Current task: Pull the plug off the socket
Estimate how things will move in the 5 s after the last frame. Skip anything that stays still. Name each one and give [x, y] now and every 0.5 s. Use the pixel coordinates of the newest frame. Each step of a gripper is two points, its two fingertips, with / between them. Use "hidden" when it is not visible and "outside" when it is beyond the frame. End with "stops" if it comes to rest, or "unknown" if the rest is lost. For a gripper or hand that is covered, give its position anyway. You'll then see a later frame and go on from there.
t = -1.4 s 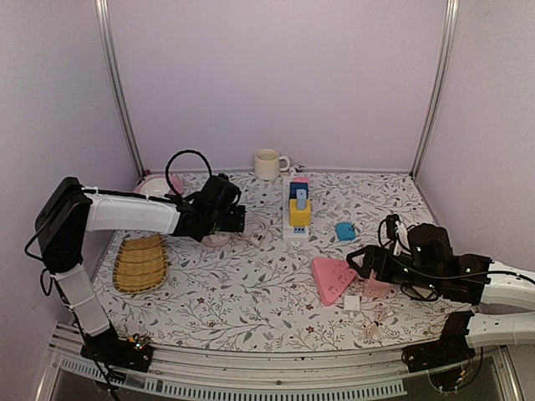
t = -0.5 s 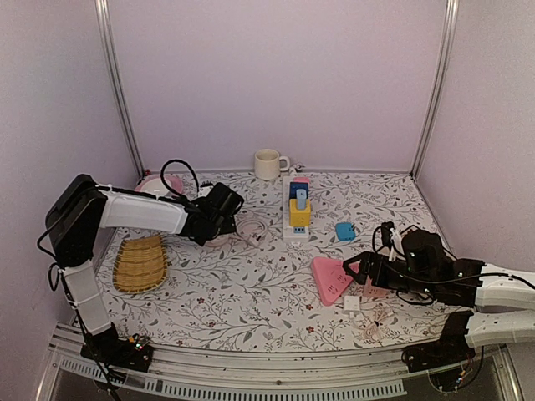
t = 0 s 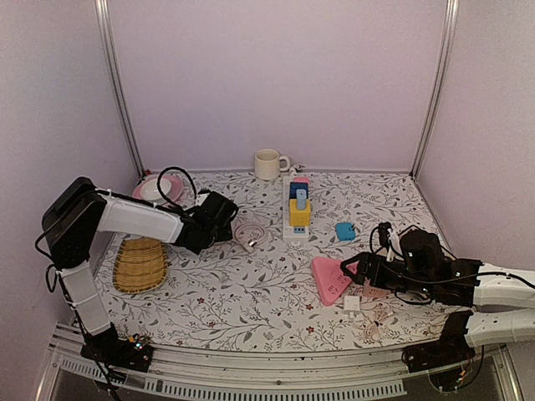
round pink socket: hidden hidden [237, 268] [257, 288] [277, 309] [279, 308] [276, 303] [274, 302] [277, 302] [280, 302] [281, 301]
flat white plug adapter: hidden hidden [240, 249] [263, 267] [285, 290] [286, 288] [282, 284] [280, 283] [282, 283] [283, 283] [276, 273]
white cube adapter with picture: hidden hidden [226, 263] [243, 281] [261, 302] [263, 301] [261, 299] [260, 299] [262, 299] [265, 299] [268, 299]
robot's left gripper: [201, 229]/[223, 225] [205, 228]/[223, 226] [209, 249]/[228, 251] [236, 279]/[253, 288] [258, 301]/[272, 316] [258, 298]/[273, 313] [255, 295]/[271, 310] [253, 295]/[269, 310] [257, 295]/[272, 310] [258, 295]/[274, 310] [262, 295]/[277, 310]
robot's right gripper: [342, 264]/[366, 270] [341, 265]/[365, 271] [339, 267]/[363, 273] [320, 270]/[345, 274] [290, 276]/[314, 280] [279, 282]/[299, 288] [280, 280]/[290, 284] [282, 282]/[285, 284] [285, 283]/[288, 285] [286, 282]/[289, 284] [276, 273]/[278, 275]

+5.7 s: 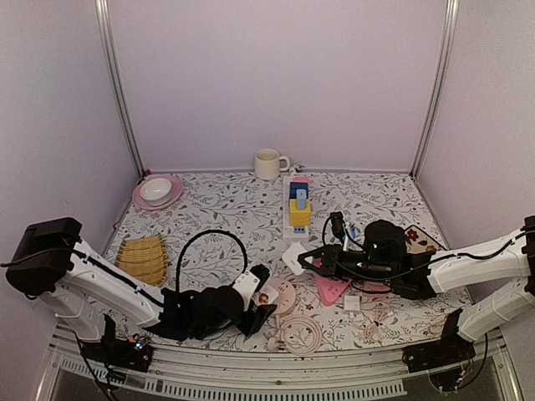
round pink socket: [278, 297] [263, 290] [250, 285] [246, 285] [253, 278] [255, 280] [253, 279] [249, 280] [250, 285] [256, 288] [256, 290]
flat white plug adapter: [296, 258] [299, 273] [302, 286] [301, 285] [301, 285] [301, 285] [301, 285] [301, 285] hidden hidden hidden
white cube adapter with picture: [265, 297] [252, 290] [240, 285] [234, 285] [233, 279] [232, 282] [231, 283] [229, 284] [231, 287] [229, 281] [217, 271]
robot's left gripper: [258, 293]/[274, 306] [241, 286]/[260, 295] [231, 285]/[251, 293] [226, 286]/[245, 295] [227, 278]/[244, 289] [230, 280]/[246, 293] [230, 279]/[245, 293] [226, 281]/[241, 296] [228, 285]/[243, 301] [227, 270]/[239, 285] [211, 265]/[228, 270]
robot's right gripper: [299, 259]/[303, 260] [300, 272]/[305, 272] [293, 276]/[305, 278] [280, 269]/[304, 272] [263, 266]/[288, 268] [255, 275]/[266, 278] [257, 273]/[264, 275] [255, 273]/[262, 276] [256, 277]/[263, 280] [267, 283]/[275, 286] [256, 284]/[264, 286]

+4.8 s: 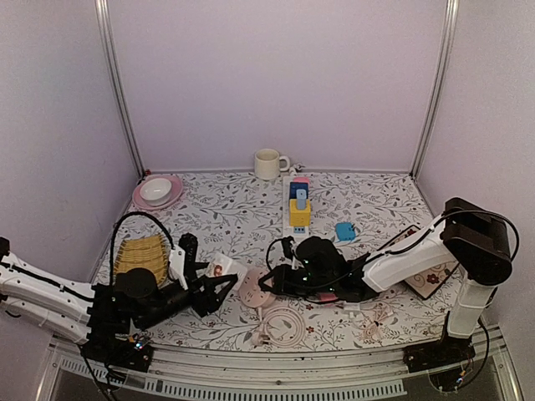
white cube adapter with picture: [226, 271] [203, 271] hidden hidden hidden hidden hidden hidden hidden hidden [196, 282]
white power strip: [296, 209] [296, 209] [296, 209] [296, 209] [296, 209] [296, 209] [296, 209] [296, 209] [296, 209] [294, 213] [287, 221]
yellow cube adapter: [299, 213] [299, 213] [299, 213] [299, 213] [299, 213] [299, 213] [299, 213] [299, 213] [299, 213] [298, 217] [292, 226]
small pink plug: [301, 181] [301, 181] [301, 181] [301, 181] [301, 181] [301, 181] [301, 181] hidden hidden hidden [284, 195]
robot's left gripper: [221, 267]/[236, 277] [198, 280]/[216, 281] [202, 282]/[222, 282] [196, 279]/[225, 278] [188, 272]/[217, 269] [194, 269]/[224, 269] [204, 266]/[233, 266] [208, 264]/[236, 263] [206, 260]/[234, 259] [207, 259]/[235, 258] [212, 226]/[235, 219]
robot's right gripper: [261, 283]/[269, 285] [256, 288]/[271, 289] [254, 277]/[278, 279] [261, 266]/[290, 267] [280, 260]/[310, 261] [307, 243]/[337, 247] [304, 208]/[335, 211] [291, 187]/[316, 186] [294, 192]/[310, 190] [297, 197]/[306, 195] [291, 206]/[300, 204]

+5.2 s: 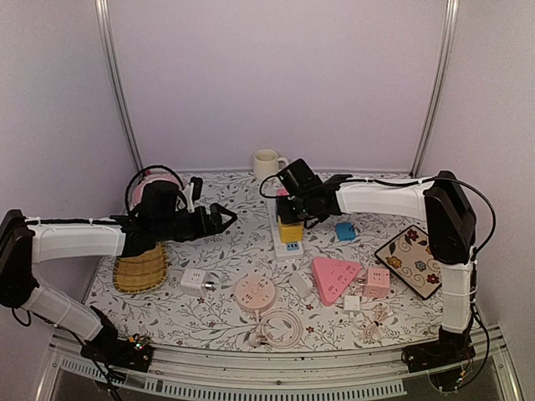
white power strip: [285, 225] [281, 238] [273, 247] [267, 255] stops
yellow cube adapter: [290, 229] [290, 241] [283, 251] [276, 258] stops
dark blue cube adapter: hidden [281, 219] [271, 228] [262, 235] stops
small pink plug: [284, 195] [278, 205] [267, 213] [257, 220] stops
robot's left gripper: [215, 225]/[236, 217] [230, 250]/[248, 241] [243, 256]/[261, 247] [249, 253]/[266, 246] [253, 255]/[267, 248] [255, 256]/[269, 248] [255, 256]/[269, 249] [251, 256]/[266, 250] [253, 255]/[268, 252] [251, 256]/[266, 252] [248, 256]/[264, 252]
robot's right gripper: [283, 213]/[293, 211] [284, 228]/[294, 226] [273, 236]/[283, 233] [267, 243]/[276, 240] [267, 243]/[277, 239] [268, 242]/[278, 238] [266, 222]/[275, 218] [327, 215]/[336, 214] [341, 234]/[349, 235] [336, 231]/[353, 234] [322, 232]/[349, 232]

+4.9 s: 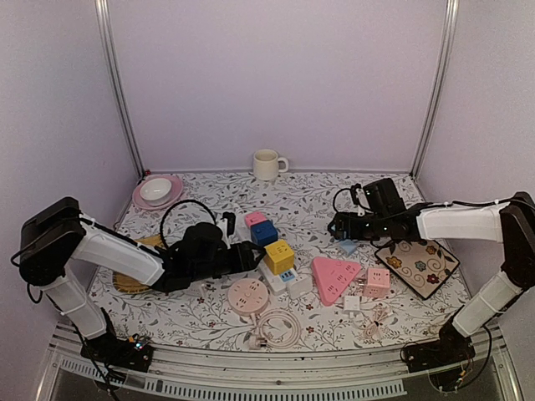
yellow cube adapter: [278, 256] [278, 256] [278, 257] [278, 258] [275, 263] [275, 265] [275, 263] [285, 253] [305, 243] [307, 240] [308, 245]
dark blue cube adapter: [264, 234] [264, 234] [264, 234] [264, 237] [261, 242] [261, 245] stops
robot's left gripper: [250, 256]/[265, 252] [242, 248]/[258, 244] [239, 249]/[255, 244] [241, 238]/[257, 232] [242, 242]/[259, 237] [245, 244]/[263, 240] stops
robot's right gripper: [328, 229]/[354, 230] [280, 249]/[310, 238] [266, 262]/[294, 247] [269, 261]/[288, 251] [264, 269]/[284, 259] [264, 271]/[284, 261] [265, 267]/[285, 256] [271, 252]/[293, 241] [303, 238]/[324, 234] [300, 237]/[319, 235] [301, 240]/[323, 240]

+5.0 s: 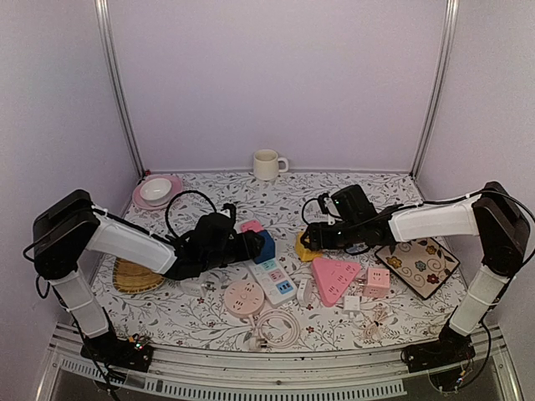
white power strip: [264, 264] [264, 264] [264, 264] [264, 264] [264, 264] [269, 277] [274, 287] [275, 288] [277, 286] [279, 284] [273, 283]
yellow cube adapter: [308, 246] [301, 232] [301, 230] hidden hidden [301, 230] stops
dark blue cube adapter: [262, 246] [262, 246] [262, 246] [262, 246] [262, 246] [266, 259] [270, 269] [271, 271] [272, 269] [274, 267] [269, 265]
small pink plug: [251, 229] [251, 229] [251, 229] [251, 229] [251, 229] [254, 240] [257, 248] [257, 250] [259, 248] [261, 246] [256, 245]
robot's left gripper: [245, 246]/[263, 242] [242, 248]/[261, 244] [225, 256]/[244, 252] [217, 255]/[237, 250] [216, 255]/[236, 250] [221, 254]/[239, 249] [238, 261]/[246, 259] [247, 262]/[253, 260] [251, 259]/[253, 258] [253, 258]/[255, 257] [255, 262]/[255, 262]
robot's right gripper: [301, 240]/[323, 240] [301, 232]/[328, 231] [266, 248]/[295, 239] [249, 247]/[276, 237] [251, 250]/[271, 241] [256, 262]/[275, 253] [261, 275]/[281, 264] [260, 275]/[280, 264] [261, 271]/[282, 259] [263, 268]/[283, 257] [258, 268]/[278, 258]

